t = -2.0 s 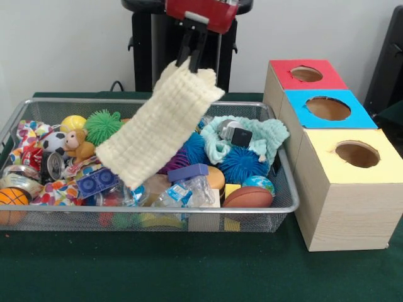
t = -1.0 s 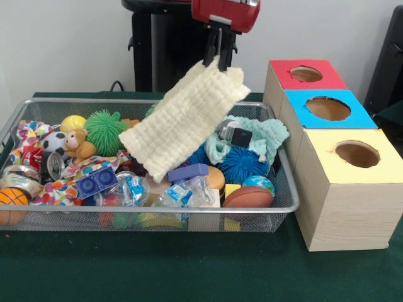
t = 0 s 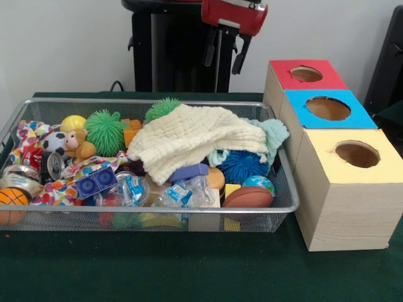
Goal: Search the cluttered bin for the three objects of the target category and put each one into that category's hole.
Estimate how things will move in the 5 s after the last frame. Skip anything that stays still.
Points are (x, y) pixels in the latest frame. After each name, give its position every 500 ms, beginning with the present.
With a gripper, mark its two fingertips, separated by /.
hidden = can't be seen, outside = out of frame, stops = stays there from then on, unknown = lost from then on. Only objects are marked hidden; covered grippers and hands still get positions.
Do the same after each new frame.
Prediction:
purple-blue building brick: (96, 183) (96, 183) (96, 183) (96, 183) (96, 183) (96, 183) (96, 183) (96, 183) (93, 184) (88, 190) (75, 200)
gripper: (229, 70)/(206, 64) (174, 68)/(151, 58) (97, 84)/(75, 73) (97, 111)/(74, 101) (111, 143)/(87, 136) (116, 157)/(92, 151) (117, 163)/(94, 157) (128, 169)/(107, 164) (130, 170)/(108, 164) (110, 165)/(108, 164) (97, 163)/(97, 163)

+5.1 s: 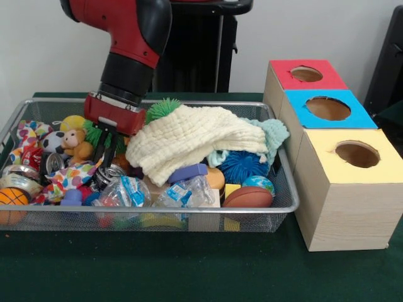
colorful polka-dot cloth: (69, 179) (80, 166) (113, 135) (152, 100) (217, 89) (277, 88) (303, 91) (316, 103) (340, 109) (374, 104) (392, 111)
gripper: (97, 163)/(97, 163) (105, 149)/(105, 149) (128, 105)/(128, 105) (154, 67)/(154, 67) (214, 53)/(214, 53) (280, 48)/(280, 48) (312, 46)/(312, 46) (324, 53)/(324, 53) (347, 57)/(347, 57) (389, 49)/(389, 49) outside

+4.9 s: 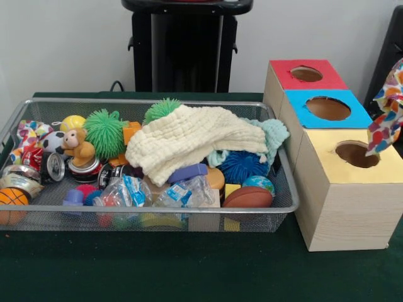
colorful polka-dot cloth: (393, 107) (390, 128) (385, 142) (381, 142) (356, 143) (343, 154) (370, 155) (389, 157) (390, 157) (376, 159) (366, 156)
gripper: outside (401, 74)/(401, 74) (386, 102)/(386, 102) (370, 111)/(370, 111) (321, 112)/(321, 112) (296, 138)/(296, 138) (320, 149)/(320, 149) (359, 140)/(359, 140) (365, 138)/(365, 138) (337, 161)/(337, 161) (337, 186)/(337, 186)

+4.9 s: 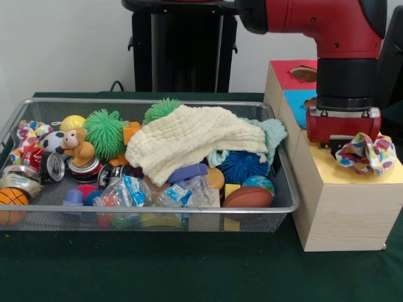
gripper: (337, 184)/(337, 184) (338, 191)/(338, 191) (338, 192)/(337, 192) (350, 193)/(335, 192) (349, 186)/(335, 185) (333, 178)/(333, 178) (334, 174)/(334, 174) (337, 150)/(337, 150) (317, 136)/(317, 136) (305, 140)/(305, 140) (339, 134)/(339, 134)

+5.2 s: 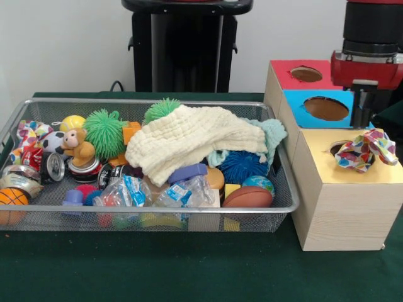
colorful polka-dot cloth: (366, 151) (366, 151) (367, 151) (366, 152) (366, 155) (367, 158) (364, 169) (360, 179) (356, 181) (353, 180) (350, 180)
gripper: (356, 127)/(356, 127) (371, 125)/(371, 125) (364, 142)/(364, 142) (361, 146)/(361, 146) (362, 150)/(362, 150) (364, 154)/(364, 154) (364, 161)/(364, 161) (366, 167)/(366, 167) (362, 169)/(362, 169) (359, 169)/(359, 169) (356, 169)/(356, 169)

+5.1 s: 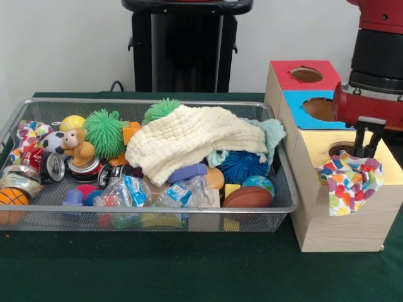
colorful polka-dot cloth: (349, 179) (349, 179) (347, 179) (336, 176) (328, 174) (326, 177) (326, 177) (328, 176) (330, 176) (339, 168) (347, 161)
gripper: (356, 169)/(356, 169) (356, 169)/(356, 169) (356, 169)/(356, 169) (342, 163)/(342, 163) (337, 165)/(337, 165) (335, 168)/(335, 168) (337, 168)/(337, 168) (341, 168)/(341, 168) (342, 168)/(342, 168) (347, 165)/(347, 165) (359, 169)/(359, 169)

